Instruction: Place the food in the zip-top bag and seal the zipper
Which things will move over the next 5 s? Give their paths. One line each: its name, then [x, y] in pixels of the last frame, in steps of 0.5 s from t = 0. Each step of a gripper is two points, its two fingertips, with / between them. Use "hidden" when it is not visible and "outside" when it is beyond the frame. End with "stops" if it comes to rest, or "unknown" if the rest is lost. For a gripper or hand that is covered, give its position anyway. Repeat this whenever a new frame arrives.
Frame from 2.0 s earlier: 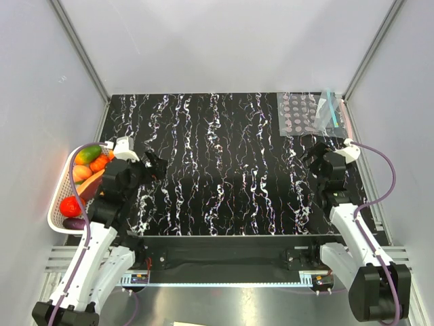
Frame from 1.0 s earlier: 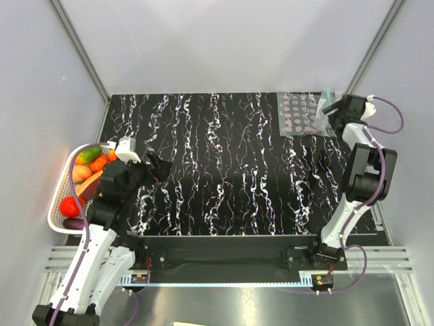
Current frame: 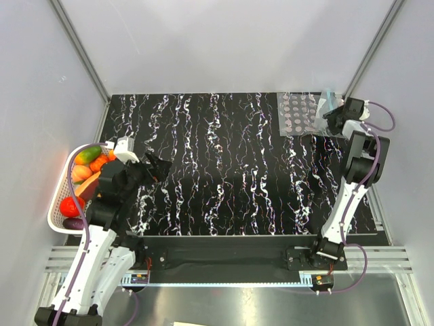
clear zip-top bag with blue zipper: [327, 111] [324, 110] [318, 114] [277, 140] [253, 159] [237, 180] [225, 196] stops
robot's left gripper: [150, 165]/[170, 162] [150, 165]/[170, 162] [150, 165]/[170, 162] [150, 165]/[170, 162] [151, 165]/[171, 162] [151, 166]/[171, 163] [152, 166]/[172, 163] [157, 169]/[177, 166] [159, 170]/[179, 168] [180, 183]/[197, 184] [197, 195]/[211, 194]
robot's right gripper: [324, 117]/[328, 126] [321, 121]/[322, 122] [319, 126]/[319, 126] [278, 122]/[278, 122] [258, 159]/[258, 159] [222, 189]/[225, 186] [217, 185]/[223, 181] [238, 184]/[249, 183] [236, 183]/[245, 184] stops

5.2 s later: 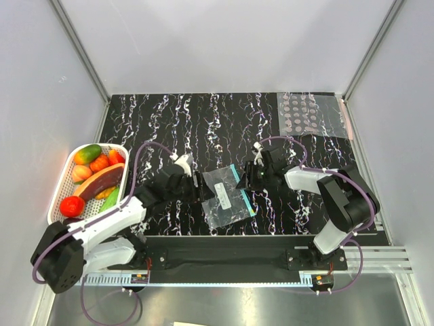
clear zip-top bag with blue zipper: [226, 196] [222, 197] [219, 197] [218, 195] [217, 193] [215, 196] [214, 198] [213, 199] [215, 204] [213, 205] [210, 203]
robot's left gripper: [200, 195]/[213, 194] [203, 200]/[216, 199] [205, 200]/[217, 199] [201, 193]/[214, 192] [200, 180]/[217, 180] [200, 179]/[216, 179] [200, 179]/[219, 179] [204, 179]/[218, 180] [213, 180]/[214, 180] [211, 181]/[211, 181] [209, 183]/[209, 183]
robot's right gripper: [237, 187]/[243, 188] [235, 189]/[238, 189] [231, 191]/[232, 191] [228, 194]/[228, 194] [223, 190]/[223, 190] [221, 192]/[221, 192] [218, 194]/[218, 194] [219, 193]/[219, 193] [217, 195]/[217, 195] [216, 194]/[221, 190] [216, 192]/[225, 188]

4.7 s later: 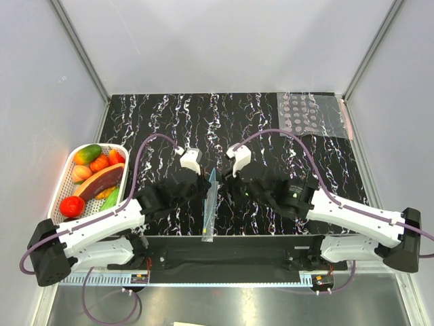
clear zip-top bag with blue zipper: [211, 204] [210, 202] [205, 199] [205, 196] [205, 192] [211, 185] [220, 189] [224, 190] [226, 188] [229, 185] [231, 185]
robot's left gripper: [210, 184]/[210, 184] [208, 181]/[208, 181] [203, 179]/[203, 179] [203, 178]/[203, 178] [201, 172]/[201, 172] [195, 170]/[195, 170] [197, 180]/[197, 180] [204, 177]/[215, 179] [196, 176]/[217, 180] [150, 167]/[173, 161] [96, 169]/[111, 148]
robot's right gripper: [219, 190]/[227, 185] [215, 195]/[223, 191] [218, 195]/[225, 193] [206, 188]/[216, 185] [207, 190]/[213, 188] [223, 179]/[223, 179] [239, 175]/[239, 175] [233, 177]/[233, 177] [233, 177]/[233, 177] [239, 174]/[239, 174] [242, 176]/[242, 176]

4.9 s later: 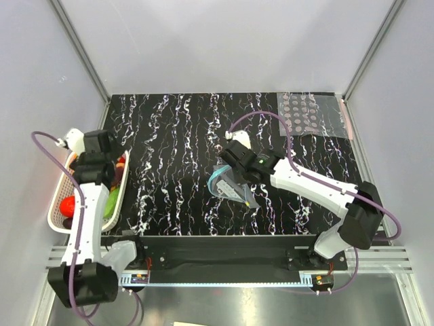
clear zip-top bag with blue zipper: [231, 185] [232, 185] [234, 185] [236, 185] [236, 186] [233, 187] [231, 185] [232, 177] [233, 176] stops
green and orange mango: hidden hidden hidden hidden hidden hidden [171, 150] [206, 175] [223, 176] [228, 176] [227, 175]
robot's left gripper: [98, 170]/[114, 149] [90, 169]/[95, 145] [92, 164]/[95, 142] [88, 159]/[88, 144] [95, 155]/[94, 141] [126, 148]/[129, 137] [171, 159]/[179, 156] [202, 186]/[212, 190] [216, 179]/[226, 182] [219, 181]/[229, 181] [216, 179]/[230, 177]
robot's right gripper: [242, 176]/[242, 176] [243, 176]/[243, 176] [247, 175]/[247, 175] [248, 178]/[248, 178] [250, 179]/[250, 179] [246, 181]/[246, 181] [241, 177]/[241, 177] [246, 168]/[246, 168] [242, 167]/[242, 167] [243, 166]/[243, 166] [240, 168]/[240, 168]

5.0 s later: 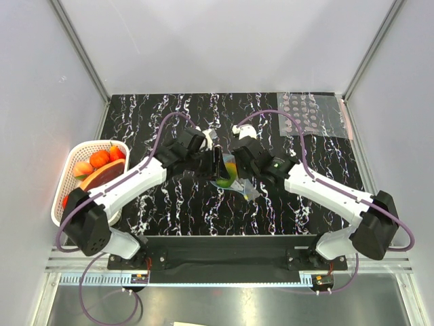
green and orange mango: [227, 175] [228, 178] [229, 180] [227, 183] stops
orange-pink peach: [83, 170] [83, 170] [83, 170] hidden hidden hidden [83, 170] hidden hidden [144, 151] [212, 178]
robot's left gripper: [217, 179]/[229, 177] [209, 175]/[227, 174] [160, 168]/[182, 162] [108, 162]/[126, 144] [91, 165]/[102, 144] [83, 182]/[92, 161] [72, 177]/[82, 158] [78, 177]/[85, 164] [76, 150]/[82, 134] [143, 144]/[153, 135] [204, 176]/[215, 179]
robot's right gripper: [240, 168]/[240, 168] [239, 169]/[239, 169] [238, 169]/[238, 169] [237, 171]/[237, 171] [235, 173]/[235, 173] [233, 173]/[233, 173] [236, 174]/[236, 174] [237, 175]/[237, 175] [237, 174]/[237, 174] stops

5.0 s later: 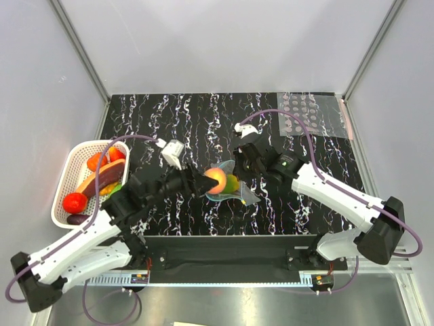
clear zip-top bag with blue zipper: [231, 183] [236, 187] [244, 189] [229, 192] [223, 195] [226, 197] [227, 198] [225, 192] [226, 190] [228, 190] [227, 196]
green and orange mango: [227, 184] [234, 187] [242, 186] [229, 194] [222, 198] [222, 200] [225, 200] [226, 197] [227, 195] [229, 195] [229, 200]
orange-pink peach: [214, 181] [220, 182] [227, 187] [217, 183] [213, 184] hidden hidden [222, 181] [223, 182] [225, 183] [225, 187]
robot's left gripper: [205, 177]/[217, 180] [211, 179]/[225, 184] [219, 185]/[234, 192] [204, 178]/[221, 183] [200, 181]/[216, 186] [204, 183]/[220, 190] [207, 177]/[223, 184] [201, 173]/[225, 182] [187, 180]/[204, 183] [211, 177]/[220, 179] [221, 177]/[221, 177]
robot's right gripper: [234, 172]/[234, 172] [233, 175]/[233, 175] [234, 177]/[234, 177] [228, 182]/[228, 182] [221, 186]/[222, 186] [231, 187]/[232, 186] [237, 186]/[237, 186] [237, 184]/[237, 184] [236, 183]/[236, 183] [234, 183]/[234, 183] [227, 188]/[227, 188]

